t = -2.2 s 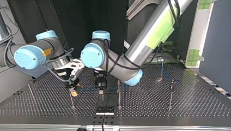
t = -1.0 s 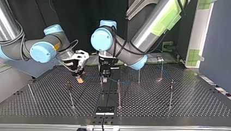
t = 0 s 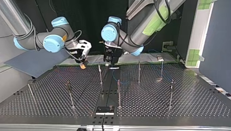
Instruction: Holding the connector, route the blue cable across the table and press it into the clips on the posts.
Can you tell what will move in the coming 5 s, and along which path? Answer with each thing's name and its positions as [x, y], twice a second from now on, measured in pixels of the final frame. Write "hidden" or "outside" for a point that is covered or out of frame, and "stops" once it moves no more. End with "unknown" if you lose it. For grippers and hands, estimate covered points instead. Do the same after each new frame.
robot's left gripper: [107, 65] [108, 56] [107, 57] [107, 66] [108, 66] [110, 74] [109, 73] [106, 69] [96, 59] [90, 63] [88, 66]
robot's right gripper: [85, 64] [81, 64] [85, 63] [85, 64] [82, 66] [79, 67] [78, 70] [79, 71] [77, 71] [74, 72] [72, 74]

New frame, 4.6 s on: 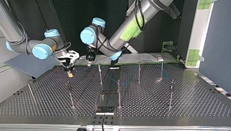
blue cable with connector: [128, 74] [128, 74] [128, 74] [128, 74] [128, 74] [126, 75] [125, 75] [124, 75] stops
robot's left gripper: [89, 63] [88, 69] [86, 71] [85, 70] [86, 70] [81, 74] [79, 77] [78, 81] [78, 86] [82, 90] [78, 86]
robot's right gripper: [73, 73] [72, 74] [72, 74] [73, 74] [73, 74] [69, 78] [60, 83] [58, 85] [55, 86] stops

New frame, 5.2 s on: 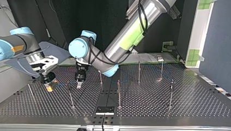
robot's left gripper: [79, 85] [80, 78] [77, 77] [84, 79] [94, 72] [100, 63] [109, 60] [115, 54] [120, 44] [124, 38] [126, 36]

